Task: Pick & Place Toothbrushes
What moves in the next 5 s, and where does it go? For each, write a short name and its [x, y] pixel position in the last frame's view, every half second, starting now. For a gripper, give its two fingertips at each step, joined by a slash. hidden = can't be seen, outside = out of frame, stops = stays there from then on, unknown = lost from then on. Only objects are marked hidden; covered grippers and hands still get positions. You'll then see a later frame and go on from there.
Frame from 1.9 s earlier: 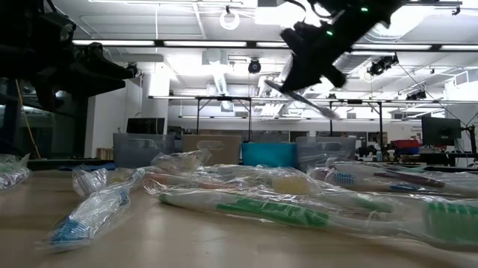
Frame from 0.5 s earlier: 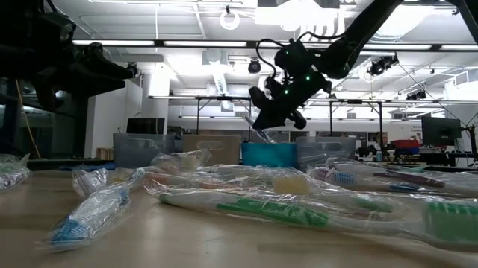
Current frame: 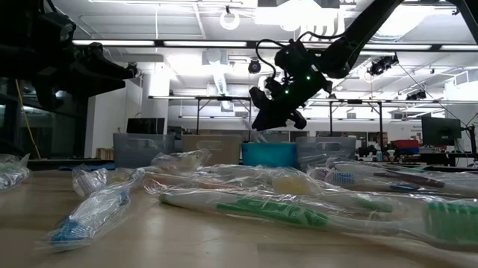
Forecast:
wrapped dark toothbrush: hidden hidden hidden hidden hidden hidden hidden hidden hidden [442, 125] [354, 102]
robot's right gripper: [253, 128]/[257, 129] [252, 116]/[258, 119] [274, 105]/[277, 106] [362, 111]/[365, 111] [437, 129]/[451, 129] outside outside outside outside [412, 110]/[413, 110] [343, 96]/[344, 96]

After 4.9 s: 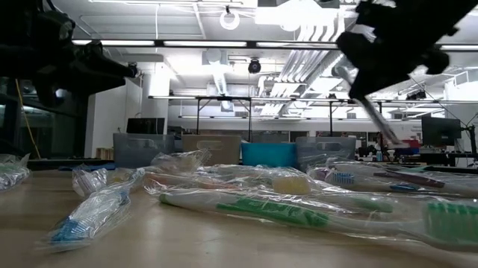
wrapped dark toothbrush: [367, 106] [299, 88] [239, 67] [217, 43] [210, 42] [211, 51] [212, 71] [214, 92] [217, 117] [216, 123] [214, 125]
robot's left gripper: [130, 79]/[122, 88] [132, 65]/[126, 68] [146, 48]/[142, 48] [191, 51]/[189, 51] [216, 59]/[215, 58] [214, 68]/[214, 68] [199, 97]/[199, 97] [209, 108]/[209, 108] [209, 133]/[210, 133] [203, 138]/[204, 137] [201, 138]/[202, 138]
robot's right gripper: [351, 94]/[353, 94] [288, 102]/[289, 102] [230, 57]/[231, 58] [208, 30]/[208, 31] [206, 26]/[206, 26] [207, 34]/[208, 35] [249, 60]/[260, 61] [296, 62]/[309, 62] [316, 66]/[329, 64] [324, 69]/[338, 66] [331, 72]/[344, 68]

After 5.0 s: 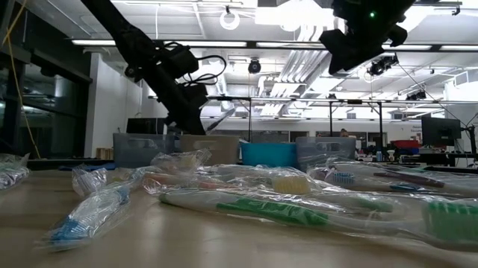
wrapped dark toothbrush: [366, 170] [366, 170] [366, 170] [366, 170] [366, 170] [366, 170] [366, 170] [366, 170] [366, 170] [371, 170] [376, 170]
robot's left gripper: [201, 138]/[202, 138] [199, 138]/[202, 138] [202, 134]/[207, 134] [212, 109]/[213, 110] [215, 95]/[215, 97] [216, 94]/[216, 96] [214, 98]/[213, 101] stops
robot's right gripper: [331, 72]/[344, 68] [331, 72]/[344, 69] [331, 73]/[344, 69] [339, 92]/[349, 91] [369, 127]/[377, 130] [339, 150]/[344, 152] [330, 173]/[336, 170] [328, 172]/[338, 171] [333, 172]/[346, 173] [349, 177]/[364, 176] [364, 178]/[369, 177]

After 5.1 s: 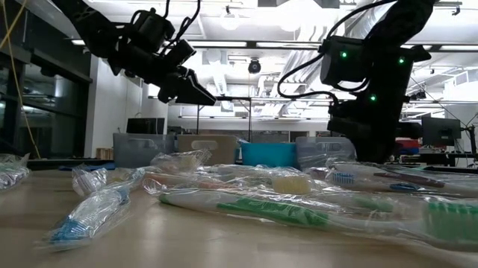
wrapped dark toothbrush: [376, 170] [354, 141] [308, 99] [259, 63] [241, 57] [230, 58] [221, 67] [214, 85] [207, 95] [219, 115] [215, 128]
robot's left gripper: [213, 101]/[212, 103] [213, 100]/[212, 103] [215, 97]/[214, 99] [228, 72]/[227, 73] [229, 69]/[228, 69] [229, 68]/[228, 67] [225, 80]/[225, 80] [210, 102]/[210, 102] [205, 105]/[205, 105] [210, 127]/[210, 127] [206, 138]/[207, 139]
robot's right gripper: [365, 178]/[368, 178] [331, 141]/[331, 141] [275, 66]/[276, 66] [249, 27]/[250, 28] [232, 17]/[232, 18] [223, 18]/[223, 18] [222, 28]/[225, 33] [232, 32]/[239, 47] [257, 59]/[266, 69] [266, 74]/[276, 81] [273, 83]/[284, 88]

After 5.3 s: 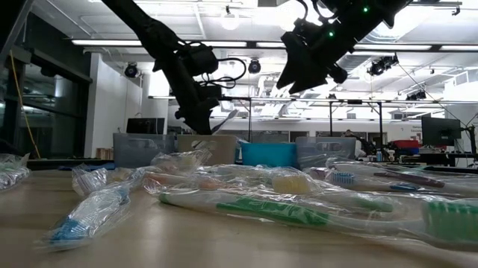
wrapped dark toothbrush: [216, 129] [216, 129] [222, 138] [229, 147] [229, 147] [229, 147] [229, 147] [229, 147] [226, 149] [217, 147] [217, 147]
robot's left gripper: [205, 139]/[207, 139] [205, 139]/[207, 139] [203, 135]/[207, 137] [210, 115]/[212, 118] [240, 116]/[241, 118] [245, 125]/[245, 125] [248, 119]/[248, 119] [249, 136]/[249, 136] [240, 139]/[240, 139] [230, 134]/[230, 134] [223, 128]/[223, 128]
robot's right gripper: [278, 88]/[289, 93] [279, 90]/[291, 94] [290, 102]/[302, 105] [316, 117]/[327, 119] [314, 113]/[326, 113] [314, 111]/[326, 110] [313, 110]/[325, 109] [313, 109]/[325, 107] [316, 113]/[328, 111] [319, 116]/[331, 115] [304, 107]/[316, 107]

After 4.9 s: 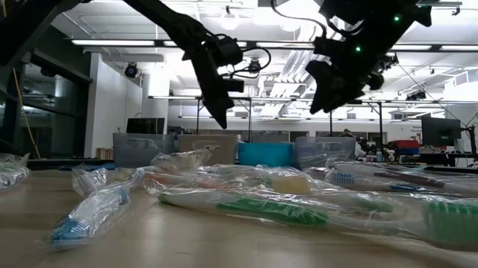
wrapped light toothbrush: hidden hidden hidden hidden hidden hidden [263, 150] [266, 143] [272, 136] [280, 135] [283, 135]
teal bin: [265, 156] [265, 156] [265, 156] [265, 156] [265, 156] [265, 156] [268, 156] [281, 156] stops
translucent gray bin: [326, 153] [326, 153] [326, 153] [326, 153] [326, 153] [326, 153] [326, 153] [340, 153] [342, 153] stops
robot's left gripper: [222, 127]/[222, 127] [222, 120]/[222, 120] [223, 117]/[223, 117] [208, 120]/[208, 120] [209, 122]/[209, 122] [208, 122]/[208, 122] [208, 123]/[208, 123] [208, 123]/[208, 123] [208, 123]/[208, 123] [206, 125]/[206, 125] [205, 126]/[205, 126]
robot's right gripper: [312, 112]/[324, 111] [269, 95]/[278, 100] [259, 119]/[267, 122] [248, 136]/[256, 137] [254, 144]/[260, 144] [254, 150]/[259, 150] [260, 156]/[265, 155] [267, 151]/[268, 151] [271, 132]/[272, 132] [279, 135]/[280, 135] [279, 135]/[281, 135]

